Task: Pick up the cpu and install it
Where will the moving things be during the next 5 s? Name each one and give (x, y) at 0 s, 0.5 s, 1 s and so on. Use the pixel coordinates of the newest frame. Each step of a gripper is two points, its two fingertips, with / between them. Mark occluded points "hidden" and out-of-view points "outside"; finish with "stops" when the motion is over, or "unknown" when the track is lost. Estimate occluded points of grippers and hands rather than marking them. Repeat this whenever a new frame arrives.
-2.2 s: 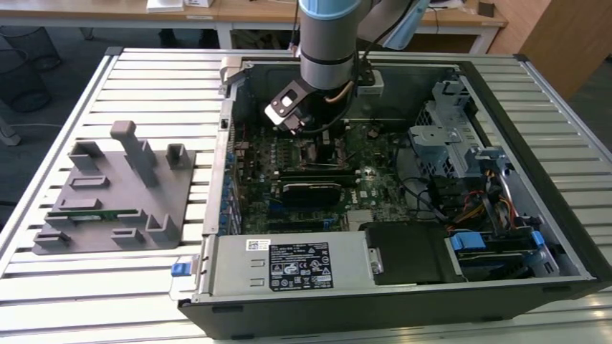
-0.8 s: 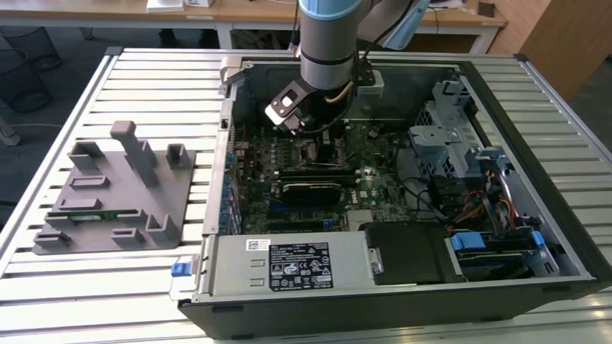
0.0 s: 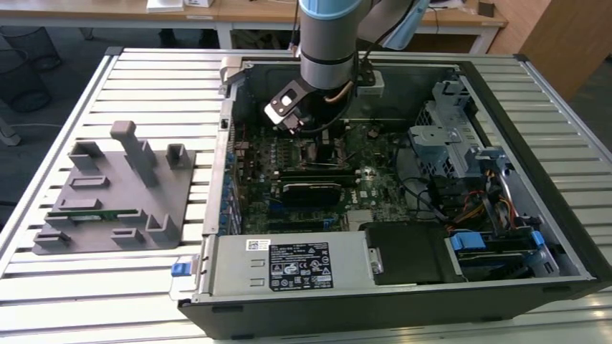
gripper: (320, 167)/(319, 150) (320, 167)/(319, 150) (320, 168)/(319, 150) (321, 169)/(319, 149) (321, 168)/(319, 148) (321, 166)/(319, 147) (321, 161)/(320, 149) (320, 157)/(320, 152) stops

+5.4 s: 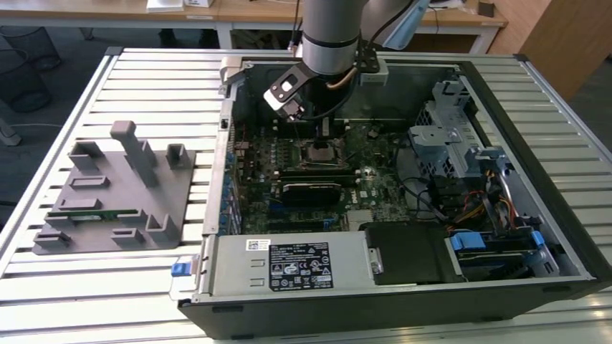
gripper: (320, 151)/(320, 151) (320, 151)/(320, 151) (320, 150)/(320, 150) (320, 149)/(320, 149) (320, 149)/(320, 149) (320, 148)/(320, 148) (320, 148)/(320, 148) (320, 147)/(320, 147) (320, 145)/(320, 145) (321, 142)/(321, 142) (321, 138)/(321, 138)

